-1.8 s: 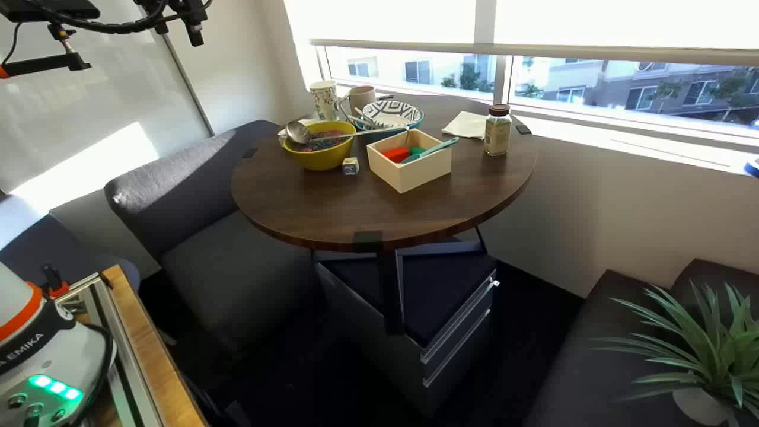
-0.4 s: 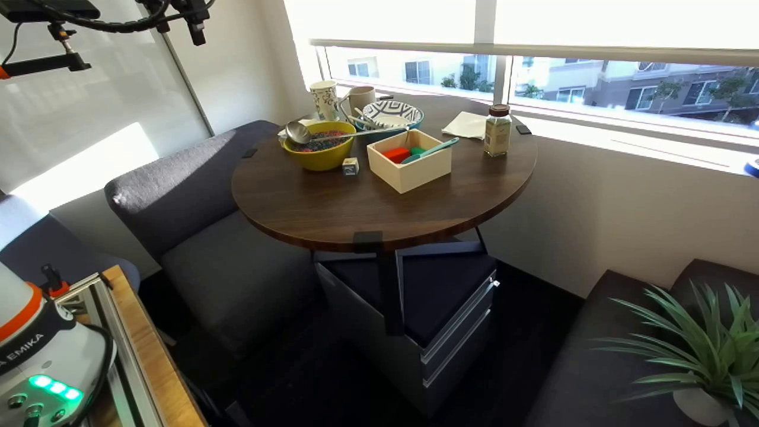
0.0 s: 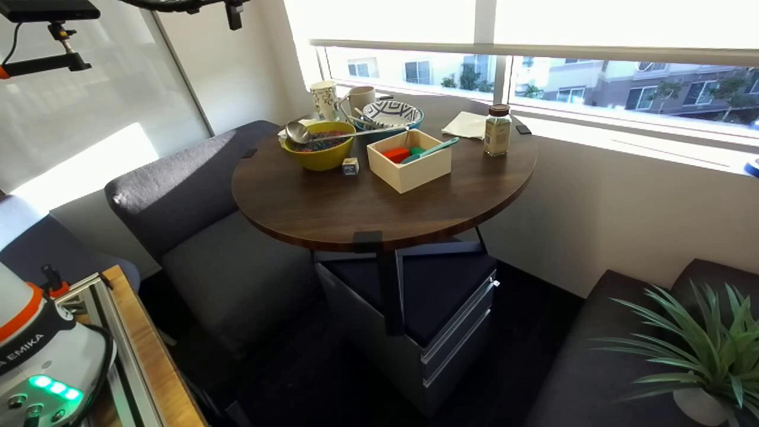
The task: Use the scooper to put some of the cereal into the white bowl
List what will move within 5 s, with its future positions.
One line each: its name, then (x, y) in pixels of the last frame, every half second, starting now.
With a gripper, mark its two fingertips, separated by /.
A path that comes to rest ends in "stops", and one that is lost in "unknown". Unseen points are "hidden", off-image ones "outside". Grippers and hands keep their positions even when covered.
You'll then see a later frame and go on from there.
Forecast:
gripper: (236, 29)/(196, 15) (318, 38)/(279, 21) (373, 75)/(339, 53) (381, 81)/(347, 59) (400, 80)/(361, 62) (441, 103)/(400, 88) (448, 109)/(408, 94) (456, 116)/(415, 102) (467, 141)/(428, 127) (468, 151)/(433, 138) (456, 147)/(433, 137)

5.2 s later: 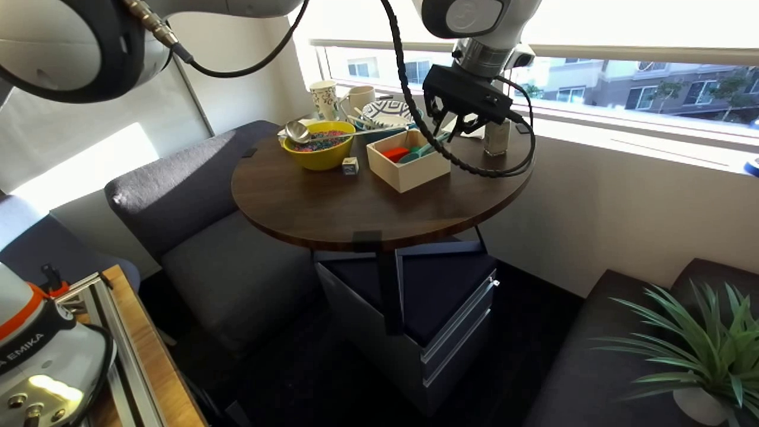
teal scooper: (423, 149) (422, 149) (421, 149) (420, 148) (418, 147) (420, 145) (414, 113) (406, 74) (393, 71) (378, 77) (363, 83)
gripper: (449, 143)/(435, 137) (449, 140)/(433, 133) (448, 142)/(434, 135) (444, 141)/(431, 133) (440, 138)/(434, 133) (439, 133)/(436, 131) (443, 113)/(440, 111) (428, 50)/(425, 48) (385, 17)/(382, 15) (390, 21)/(386, 19) (373, 56)/(370, 54)

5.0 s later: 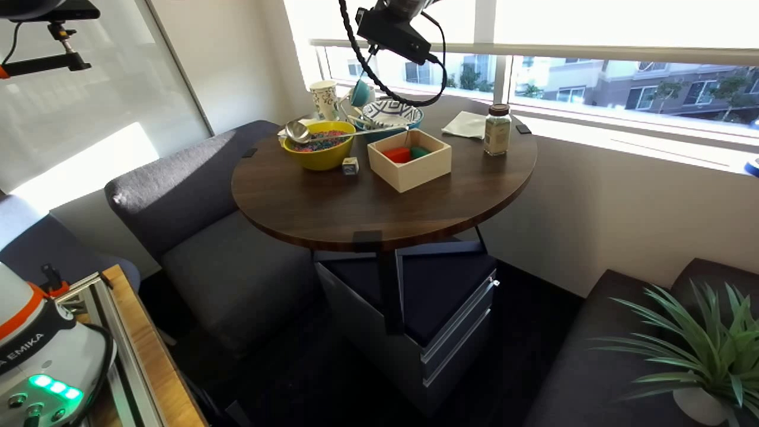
teal scooper: (363, 83) (343, 96) (337, 105) (334, 114) (331, 122) (336, 120) (330, 126) (327, 133) (328, 134) (322, 134) (320, 136)
gripper: (373, 56)/(370, 54) (352, 70)/(350, 68) (349, 74)/(346, 72) (347, 82)/(344, 81) (345, 89)/(341, 88) (352, 87)/(349, 86) (347, 94)/(344, 93) (344, 104)/(341, 103) (346, 102)/(343, 101) (338, 106)/(335, 106) (333, 110)/(330, 109)

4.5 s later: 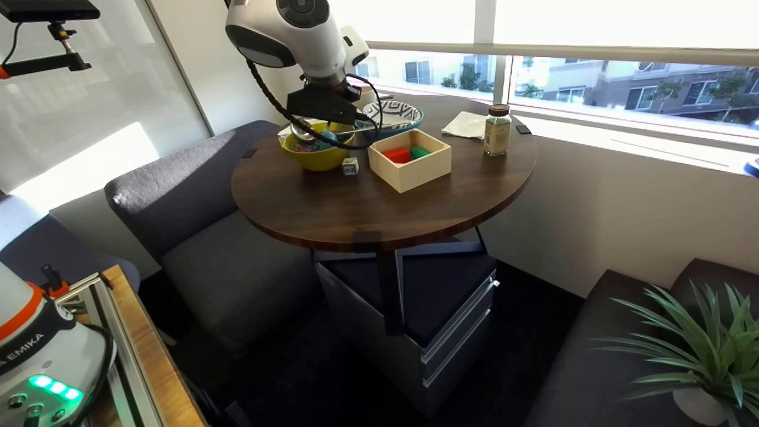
teal scooper: (323, 134) (320, 136) (317, 137) (313, 140) (314, 138) (318, 127) (327, 107) (335, 102) (364, 86) (391, 71) (403, 74)
gripper: (338, 106)/(335, 105) (333, 109)/(330, 109) (326, 110)/(323, 109) (323, 111)/(320, 110) (328, 110)/(325, 108) (341, 95)/(338, 93) (358, 78)/(356, 75) (361, 77)/(359, 74) (398, 65)/(397, 62) (438, 51)/(437, 48) (441, 48)/(439, 45)

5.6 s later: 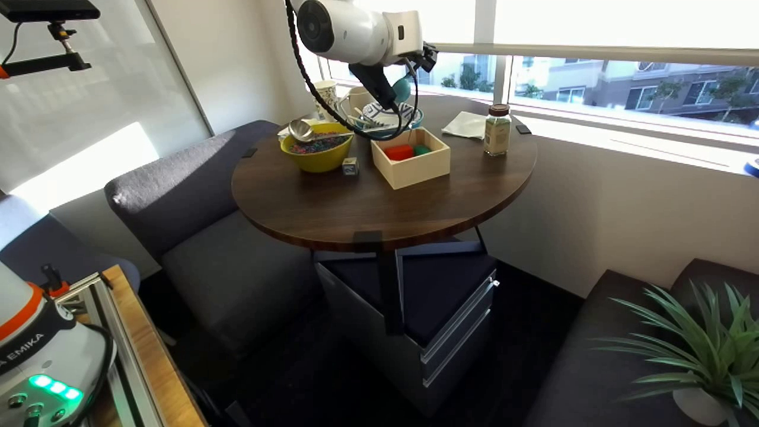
teal scooper: (404, 83) (403, 85) (402, 87) (402, 89) (403, 86) (400, 79) (393, 87) (395, 70) (412, 66) (418, 81) (422, 100)
gripper: (434, 55)/(432, 53) (429, 56)/(427, 55) (423, 56)/(421, 55) (411, 55)/(409, 55) (418, 42)/(415, 43) (403, 43)/(401, 45) (396, 53)/(393, 55) (406, 30)/(404, 31) (438, 20)/(435, 19) (457, 45)/(454, 42) (460, 72)/(458, 69)

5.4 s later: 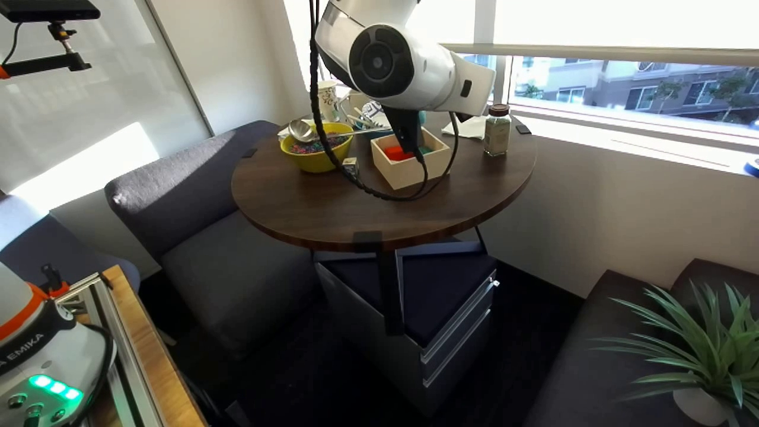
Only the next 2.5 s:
teal scooper: (426, 115) (427, 132) (427, 143) stops
gripper: (463, 95)/(461, 92) (464, 118)/(462, 115) (464, 134)/(462, 128) (467, 130)/(454, 105) (453, 83)/(428, 51) (415, 67)/(381, 50)

